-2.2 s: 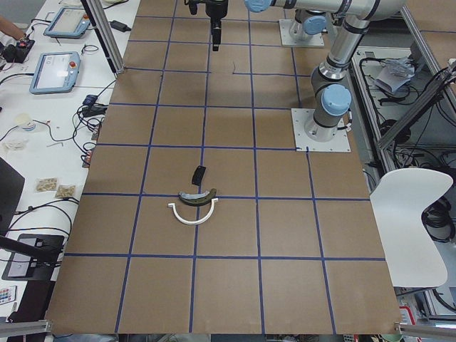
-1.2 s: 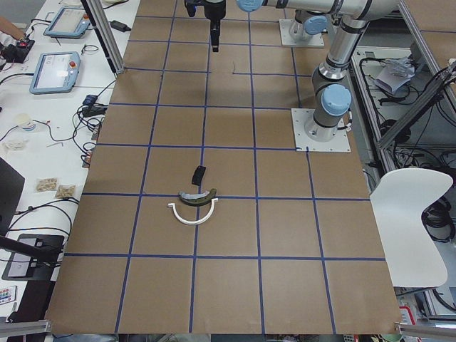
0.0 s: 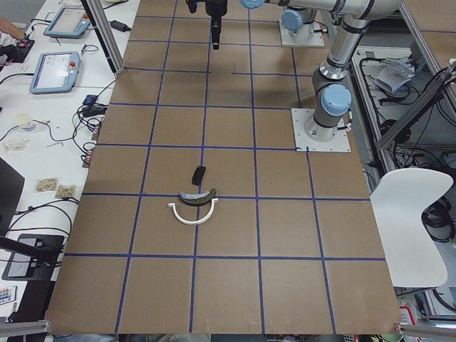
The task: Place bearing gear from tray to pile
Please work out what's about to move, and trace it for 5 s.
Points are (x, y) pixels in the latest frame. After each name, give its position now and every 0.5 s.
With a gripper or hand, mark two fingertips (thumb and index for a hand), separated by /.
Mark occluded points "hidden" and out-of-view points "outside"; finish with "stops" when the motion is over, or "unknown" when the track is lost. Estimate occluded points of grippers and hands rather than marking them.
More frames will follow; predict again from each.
robot's right gripper: outside outside outside outside outside outside outside outside outside (206, 21)/(204, 19) (214, 57)/(214, 54)

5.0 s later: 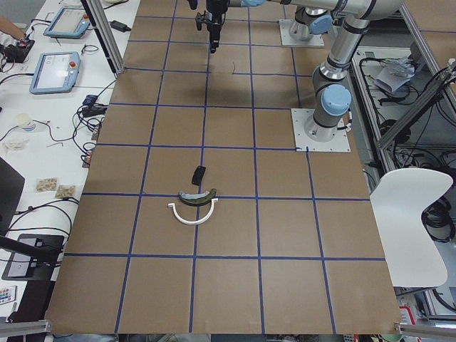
robot's left gripper: (216, 48)/(217, 34) (215, 50)/(217, 37) (216, 52)/(218, 38) (214, 58)/(216, 43) (211, 60)/(211, 46) (217, 65)/(217, 53) (221, 73)/(220, 62) (221, 77)/(220, 67) (222, 77)/(222, 68) (222, 74)/(222, 70) (219, 71)/(219, 69)
robot's right gripper: (213, 54)/(213, 51) (217, 69)/(217, 67) (213, 45)/(213, 36) outside outside outside outside outside outside outside outside

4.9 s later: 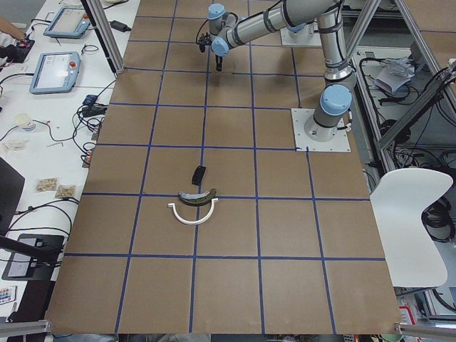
small black bearing gear: (219, 70) (211, 89) (210, 114) (221, 147) (227, 166) stops
robot's left gripper: (220, 72)/(220, 69) (210, 80)/(210, 77) (212, 119)/(212, 116) (227, 157)/(227, 152) (228, 168)/(228, 163) (220, 167)/(219, 153) (210, 124)/(209, 109) (206, 86)/(203, 74) (204, 71)/(199, 60) (205, 73)/(200, 62) (211, 78)/(207, 68)
robot's right gripper: outside outside (213, 18)/(214, 15) (211, 60)/(212, 57) (209, 73)/(210, 69) (202, 42)/(204, 30) (217, 6)/outside outside outside outside outside

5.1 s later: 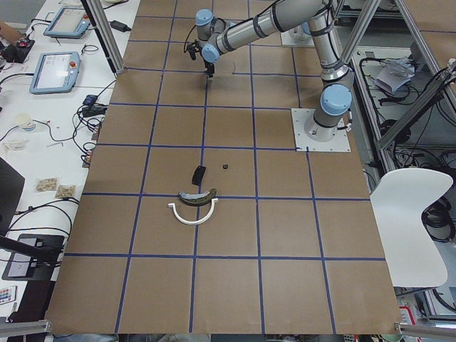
small black bearing gear: (210, 75) (210, 75) (210, 75) (209, 81) (208, 89) (214, 115) (220, 142) (224, 159) stops
human hand: (20, 41)/(26, 40) (20, 41)/(26, 40) (20, 41)/(26, 40) (20, 41)/(26, 40) (20, 41)/(26, 40) (20, 41)/(26, 40) (20, 41)/(26, 40) (19, 42)/(24, 41) (16, 44)/(21, 42) (13, 46)/(18, 44) (11, 47)/(16, 45)
robot's left gripper: (211, 78)/(207, 68) (210, 77)/(207, 70) (211, 77)/(209, 72) (210, 75)/(209, 72) (209, 88)/(209, 85) (215, 126)/(215, 123) (228, 159)/(229, 155) (225, 157)/(226, 153) (222, 159)/(223, 155) (222, 161)/(223, 155) (218, 150)/(217, 136)

